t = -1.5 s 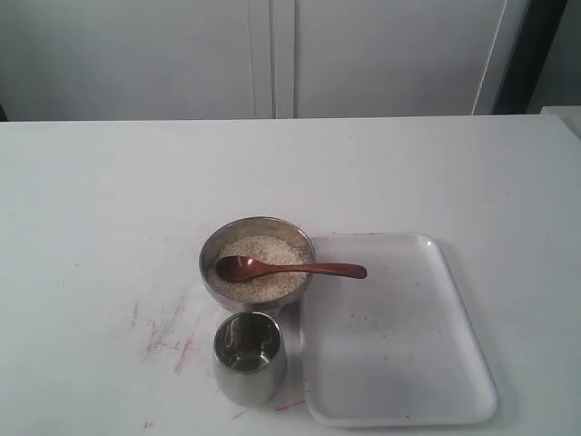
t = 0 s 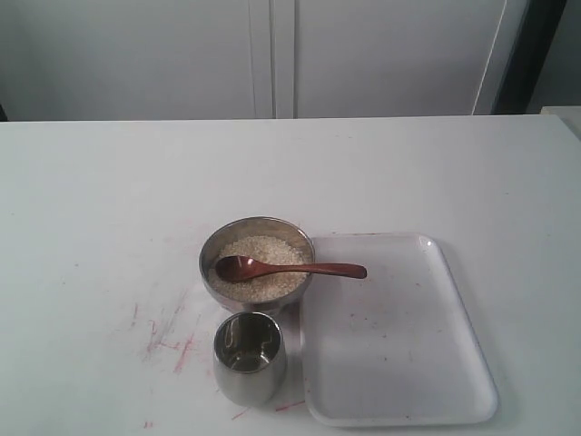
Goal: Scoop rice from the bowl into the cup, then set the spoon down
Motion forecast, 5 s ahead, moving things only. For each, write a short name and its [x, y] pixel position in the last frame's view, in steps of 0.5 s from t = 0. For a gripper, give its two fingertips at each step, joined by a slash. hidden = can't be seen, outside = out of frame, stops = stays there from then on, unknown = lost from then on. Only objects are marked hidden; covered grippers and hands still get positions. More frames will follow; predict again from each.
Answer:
brown wooden spoon: [290, 269] [290, 269] [290, 269] [290, 269] [290, 269] [290, 269] [290, 269] [290, 269] [292, 263] [298, 245] [329, 232]
black robot gripper: outside outside outside [519, 186]/[516, 145] [368, 218]/[354, 191] [333, 265]/[314, 240] [344, 281]/[334, 255] [341, 287]/[337, 261] [344, 279]/[342, 259] [353, 259]/[352, 245] [385, 242]/[385, 231]

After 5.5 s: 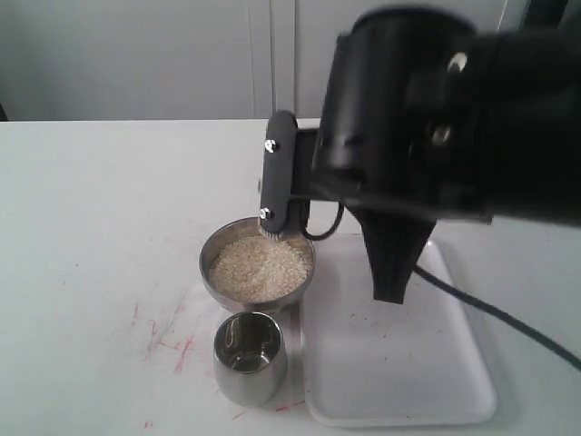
brown wooden spoon: hidden hidden [317, 237] [318, 231] [322, 235] [323, 244] hidden [319, 255] [319, 257] [309, 256] [288, 290]
black robot gripper: [386, 211]/[386, 200] [374, 253]/[374, 243] [369, 250]/[369, 240] [370, 245]/[370, 235] [373, 248]/[373, 238] [373, 256]/[373, 246] [366, 261]/[366, 251] [366, 265]/[366, 255] [373, 270]/[373, 260] [377, 271]/[377, 260] [369, 304]/[369, 291]

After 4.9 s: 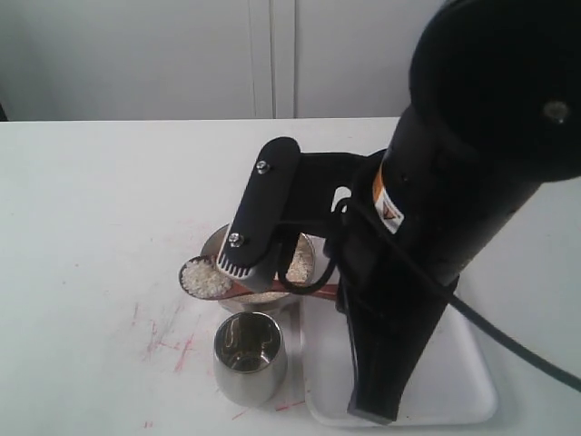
brown wooden spoon: [284, 287] [301, 304] [318, 321] [321, 321] [325, 320] [325, 323] [324, 324] [324, 320] [326, 318] [320, 320] [338, 286]
black robot gripper: [367, 301]/[367, 288] [378, 316]/[378, 304] [390, 332]/[390, 320] [391, 332]/[391, 320] [394, 329]/[393, 317] [395, 330]/[392, 318] [395, 330]/[391, 319] [395, 327]/[390, 316] [397, 324]/[391, 315] [392, 325]/[385, 316] [408, 298]/[403, 287]

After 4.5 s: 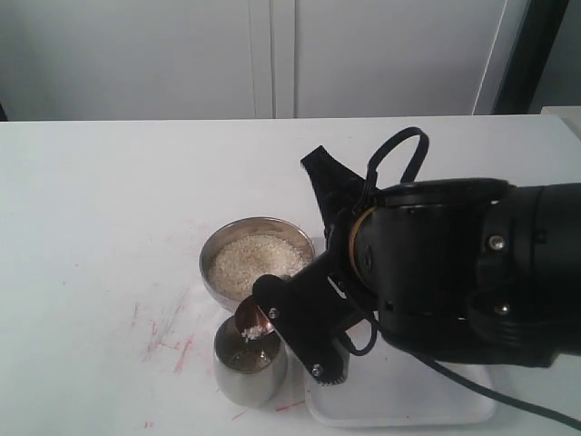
brown wooden spoon: [320, 320] [338, 286] [356, 253] [408, 220] [426, 227] [407, 261] [389, 296] [385, 305] [384, 308] [384, 312] [384, 314]
black robot gripper: [392, 325]/[385, 316] [408, 298]/[403, 287] [423, 270]/[421, 259] [471, 271]/[476, 261] [475, 295]/[485, 288] [437, 322]/[447, 318] [398, 350]/[410, 347] [390, 358]/[402, 356] [390, 361]/[403, 359] [385, 362]/[410, 360] [404, 350]/[440, 347]

